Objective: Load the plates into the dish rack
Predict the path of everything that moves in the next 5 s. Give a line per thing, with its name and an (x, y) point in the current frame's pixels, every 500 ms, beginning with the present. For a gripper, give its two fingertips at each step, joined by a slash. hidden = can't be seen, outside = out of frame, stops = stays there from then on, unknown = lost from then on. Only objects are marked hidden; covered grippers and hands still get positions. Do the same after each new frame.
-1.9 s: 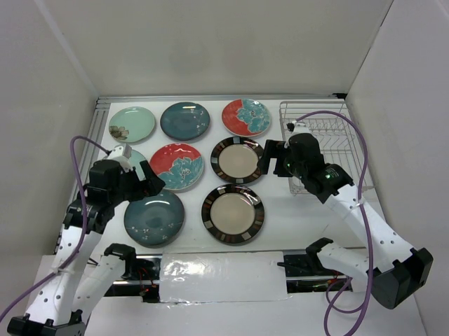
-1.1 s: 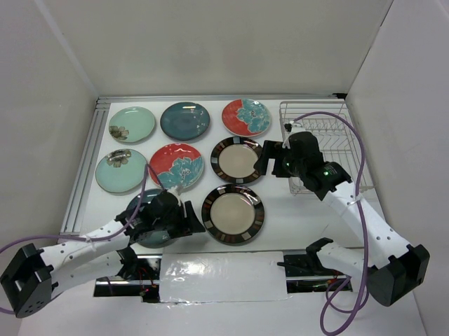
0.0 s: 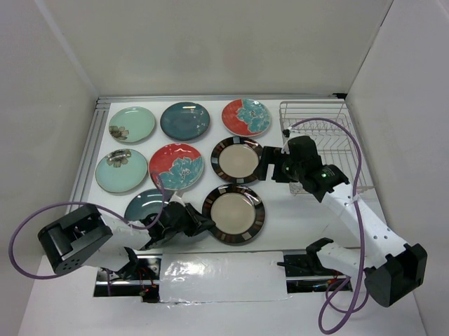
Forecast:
beige plate with dark striped rim: (233, 213) (218, 208) (214, 201) (222, 193) (225, 186) (237, 172) (277, 134) (322, 112) (339, 119) (356, 125) (359, 119)
robot's left gripper: (212, 224)/(214, 223) (197, 221)/(198, 220) (193, 209)/(194, 208) (199, 201)/(200, 201) (202, 194)/(202, 193) (198, 185)/(202, 181) (168, 164)/(187, 157) (156, 180)/(177, 176) (162, 181)/(182, 180) stops
robot's right gripper: (255, 172)/(276, 174) (254, 174)/(275, 174) (244, 181)/(262, 178) (243, 182)/(259, 179) (244, 184)/(249, 182) (247, 180)/(247, 180) (282, 135)/(282, 135) (347, 113)/(348, 113) (374, 111)/(375, 111) (372, 120)/(373, 120) (378, 105)/(379, 105)

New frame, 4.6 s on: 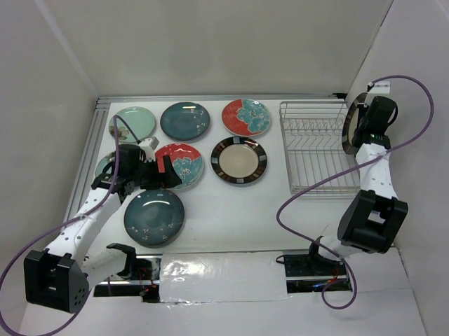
beige plate with dark striped rim: (356, 124) (360, 117) (361, 113) (352, 120) (350, 125) stops
beige plate with dark striped rim: (239, 160) (239, 160) (239, 160) (239, 160) (239, 160) (239, 160) (239, 160) (240, 160) (239, 161) (218, 164) (222, 159)
robot's left gripper: (162, 182)/(181, 181) (162, 182)/(181, 180) (162, 183)/(180, 181) (161, 183)/(180, 181) (165, 183)/(183, 181) (185, 186)/(202, 181) (211, 191)/(225, 182) (225, 178)/(233, 168) (226, 174)/(227, 172) (200, 177)/(201, 176) (201, 164)/(202, 163)
robot's right gripper: (372, 118)/(373, 118) (381, 100)/(382, 100) (375, 105)/(376, 105) (363, 118)/(364, 118) (357, 109)/(372, 110) (329, 86)/(354, 91) (287, 120)/(307, 125) (286, 126)/(306, 132) (284, 131)/(304, 136) (267, 143)/(285, 145) (246, 150)/(261, 152)

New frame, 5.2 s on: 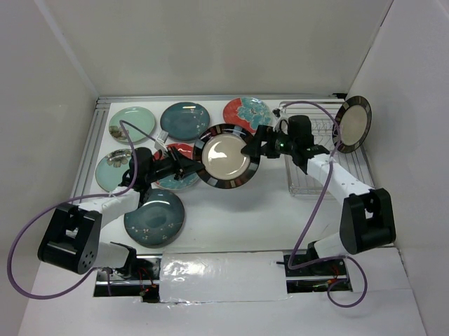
beige plate with dark striped rim: (227, 156) (242, 142) (285, 118) (345, 111) (357, 113) (342, 125) stops
robot's left gripper: (203, 165)/(204, 164) (200, 163)/(203, 159) (176, 163)/(191, 156) (163, 175)/(181, 169) (161, 175)/(178, 169) (160, 175)/(177, 169) (157, 179)/(175, 171) (155, 183)/(173, 175) stops
robot's right gripper: (242, 150)/(255, 151) (242, 146)/(242, 146) (301, 110)/(301, 110) (361, 102)/(362, 102) (368, 109)/(369, 109) (355, 121)/(356, 121) (339, 94)/(358, 95) (233, 119)/(248, 118) (202, 157)/(215, 160) (190, 164)/(199, 168) (198, 168)/(198, 168)

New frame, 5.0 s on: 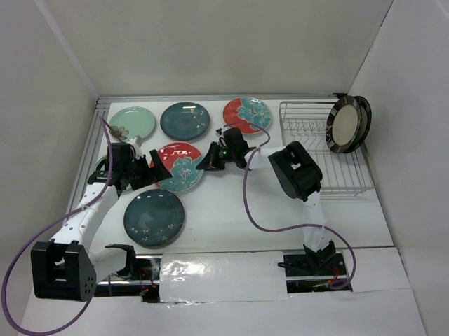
red plate with teal flower: (177, 167) (226, 132) (313, 90) (343, 113) (340, 117) (336, 123) stops
dark teal plate: (154, 218) (154, 218) (154, 218) (154, 218) (154, 218) (154, 218) (154, 218) (154, 218) (154, 218) (155, 218) (174, 201)
robot's right gripper: (199, 168)/(199, 168) (245, 132)/(245, 132) (330, 95)/(330, 95) (363, 116)/(363, 116) (357, 120)/(357, 120) (346, 123)/(352, 124) (319, 101)/(338, 101) (233, 122)/(249, 119) (186, 196)/(198, 193) (172, 207)/(179, 206) (189, 199)/(189, 199)

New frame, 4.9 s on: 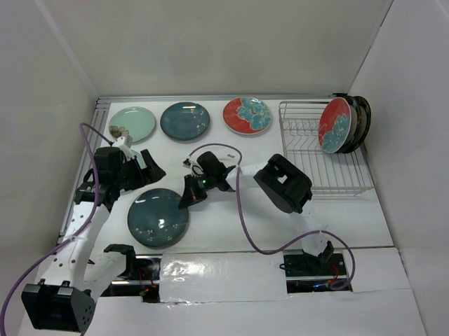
dark teal plate: (158, 218) (220, 152) (305, 98) (332, 109) (331, 122) (326, 125) stops
mint green plate with flower: (120, 171) (120, 171) (120, 171) (120, 171) (120, 171) (120, 171) (120, 171) (120, 171) (120, 171) (122, 169) (145, 165)
robot's left gripper: (144, 179)/(164, 172) (147, 179)/(166, 172) (151, 180)/(170, 173) (154, 183)/(172, 176) (154, 183)/(172, 176) (157, 183)/(174, 174) (167, 173)/(180, 160) (126, 163)/(141, 146) (92, 185)/(107, 167) (100, 188)/(115, 172) (128, 176)/(131, 174)
robot's right gripper: (181, 206)/(181, 206) (240, 145)/(240, 145) (323, 104)/(323, 104) (360, 113)/(360, 113) (347, 125)/(347, 125) (324, 122)/(337, 123) (289, 97)/(307, 99) (234, 122)/(250, 120) (223, 129)/(238, 126) (218, 135)/(233, 131) (212, 140)/(227, 136)

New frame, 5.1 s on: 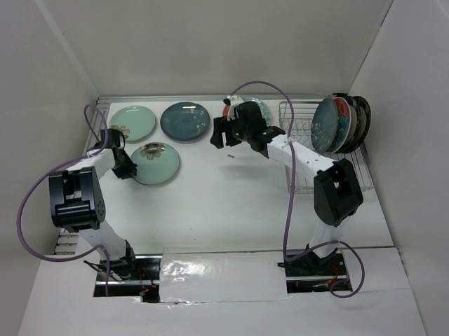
mint green plate with flower: (154, 164) (188, 173) (198, 175) (199, 175) (204, 168) (224, 138) (306, 101) (324, 111) (320, 121) (317, 126) (317, 126)
robot's left gripper: (132, 177)/(135, 175) (162, 179)/(165, 178) (175, 181)/(177, 180) (175, 181)/(177, 180) (174, 183)/(177, 182) (165, 182)/(179, 178) (164, 180)/(183, 175) (169, 181)/(188, 176) (171, 180)/(190, 176) (182, 179)/(199, 174) (201, 162)/(214, 153)
robot's right gripper: (211, 141)/(225, 136) (206, 155)/(219, 152) (214, 173)/(227, 172) (215, 174)/(221, 175) (215, 175)/(215, 175) (234, 142)/(234, 142) (322, 98)/(324, 98) (340, 112)/(341, 112) (332, 123)/(333, 123) (315, 121)/(327, 122) (291, 97)/(314, 98)

